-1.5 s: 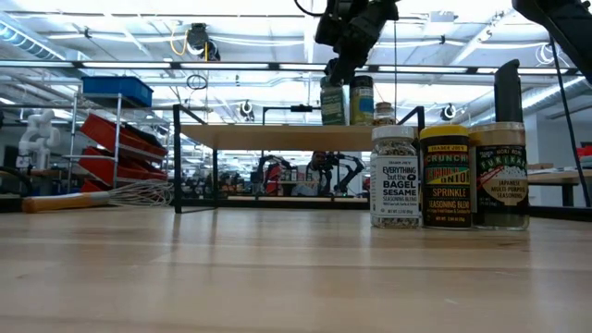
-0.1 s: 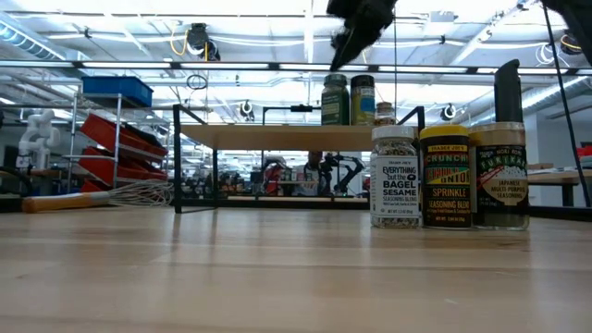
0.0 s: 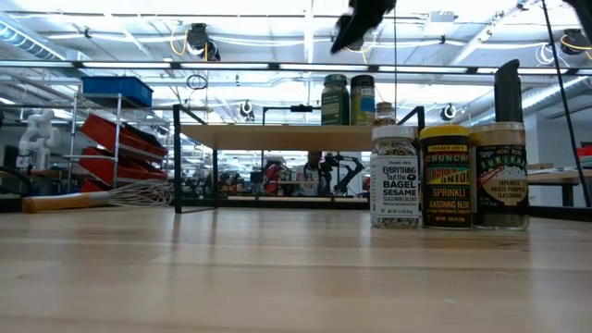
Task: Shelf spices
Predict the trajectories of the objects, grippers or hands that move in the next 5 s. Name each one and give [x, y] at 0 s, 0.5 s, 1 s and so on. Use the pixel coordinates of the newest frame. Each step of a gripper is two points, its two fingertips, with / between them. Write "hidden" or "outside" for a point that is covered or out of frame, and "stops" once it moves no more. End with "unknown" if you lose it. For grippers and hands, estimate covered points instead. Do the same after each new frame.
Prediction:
white-lidded bagel seasoning jar: [395, 177] [395, 177] [395, 177] [395, 177] [395, 177] [395, 177] [395, 177] [393, 177] [376, 149] [334, 73] [297, 28]
robot's left gripper: outside outside outside [339, 37]/[342, 23] [366, 67]/[372, 51] [376, 83]/[387, 60] [384, 123]/[403, 111] [397, 151]/[419, 146] [393, 145]/[407, 140] [348, 38]/[357, 22] [300, 8]/outside
robot's right gripper: [341, 45]/[332, 54] outside [406, 27]/[395, 45] [433, 94]/[418, 110] [453, 83]/[433, 102] [481, 11]/[457, 50] [489, 9]/[463, 49] [489, 11]/[461, 49] [490, 13]/[459, 48] [488, 21]/[458, 51] [478, 4]/[447, 35]

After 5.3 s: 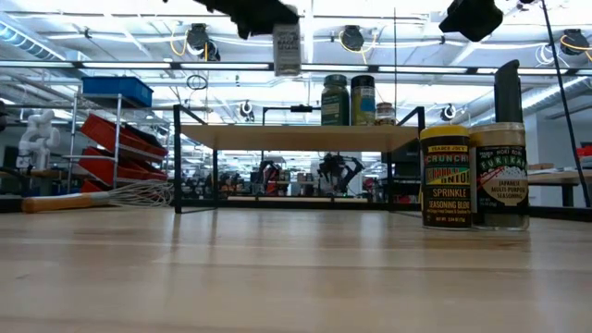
white-lidded bagel seasoning jar: [287, 41] [294, 63] [300, 86] [306, 98] [310, 94] [314, 91] [308, 99] stops
robot's left gripper: [294, 27]/[297, 18] [291, 66]/[294, 59] [308, 87]/[311, 82] [315, 84]/[317, 78] [319, 81]/[319, 75] [323, 77]/[323, 70] [311, 90]/[312, 85] [315, 95]/[316, 90] [314, 96]/[315, 89] [299, 36]/[299, 23] [329, 5]/outside
robot's right gripper: outside/[442, 28] outside/[439, 27] outside/[439, 27] outside/[439, 27] outside/[440, 28] outside/[440, 28] [474, 4]/[445, 37] [471, 1]/[443, 34] [472, 1]/[443, 34] [475, 5]/[448, 40] [519, 35]/[493, 72]

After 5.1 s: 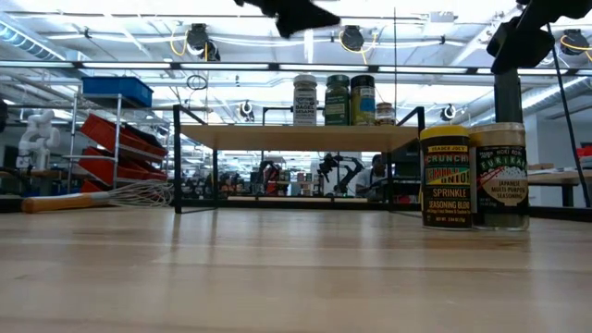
yellow-lidded onion seasoning jar: [446, 177] [446, 177] [446, 177] [446, 177] [445, 177] [445, 178] [445, 178] [446, 178] [445, 176] [440, 168] [419, 137]
robot's left gripper: [339, 19]/outside [377, 85]/[384, 64] [385, 96]/[393, 80] [434, 105]/[456, 90] [435, 128]/[463, 119] [431, 139]/[454, 130] [437, 133]/[457, 122] [440, 146]/[460, 137] [446, 136]/[465, 127] [446, 137]/[462, 128] [435, 104]/[448, 90]
robot's right gripper: [521, 34]/[495, 71] [530, 47]/[501, 79] [531, 47]/[500, 78] [531, 47]/[501, 78] [533, 48]/[501, 79] [533, 48]/[501, 79] [530, 44]/[498, 76] [530, 44]/[497, 75] [529, 42]/[496, 74] stops

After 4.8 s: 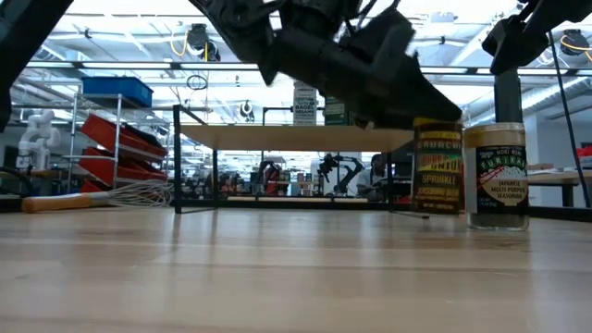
yellow-lidded onion seasoning jar: [438, 164] [391, 96] [345, 55] [300, 54] [273, 64] [274, 85] [275, 93] [277, 100] stops
robot's left gripper: [442, 124]/[458, 113] [414, 59]/[425, 39] [344, 8]/outside outside [279, 42]/[287, 34] [279, 63]/[286, 56] [283, 76]/[289, 69] [284, 81]/[290, 74] [287, 78]/[291, 70] [287, 78]/[290, 69] [286, 72]/[291, 62]

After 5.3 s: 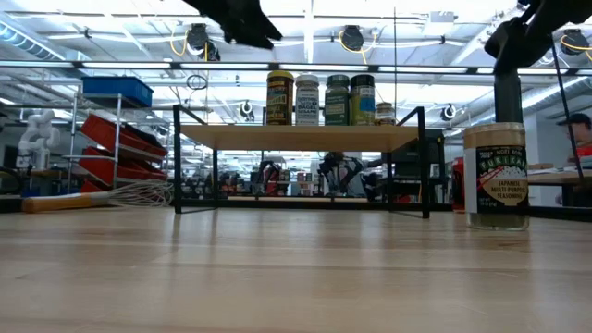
glass furikake seasoning jar: [497, 176] [497, 176] [497, 176] [497, 176] [491, 167] [459, 122] [428, 77] [414, 52] [399, 38] [385, 36] [379, 33]
robot's left gripper: [274, 46]/[281, 37] outside outside outside outside outside outside [365, 41]/outside [376, 53]/[405, 7] [385, 47]/outside [387, 43]/[406, 6]
robot's right gripper: [529, 42]/[497, 74] [540, 71]/[503, 100] [502, 101]/[479, 121] [497, 137]/[475, 153] [492, 159]/[474, 169] [484, 155]/[475, 164] [424, 53]/[420, 81] outside/[405, 39] outside/[389, 40] outside/[377, 32] outside/[375, 30]

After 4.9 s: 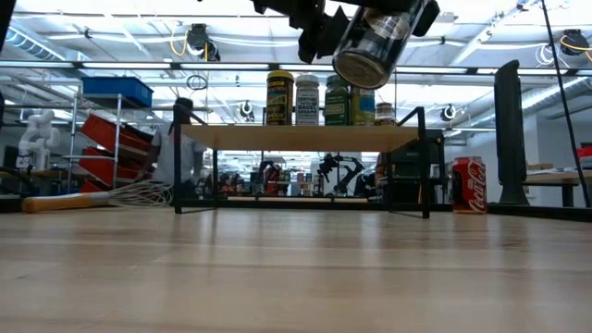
glass furikake seasoning jar: [379, 32] [380, 33] [375, 25] [354, 14] [324, 2] [281, 5] [234, 12] [240, 41] [245, 69] [246, 84] [244, 88]
robot's left gripper: [387, 43]/[406, 5] [387, 43]/[405, 7] [385, 40]/[403, 6] [376, 27]/outside outside outside [242, 10]/outside [242, 46]/[242, 33] [253, 74]/[254, 63] [254, 85]/[255, 75] [253, 95]/[255, 85]
robot's right gripper: outside/[375, 30] outside/[375, 31] outside/[373, 24] outside outside outside outside outside outside stops

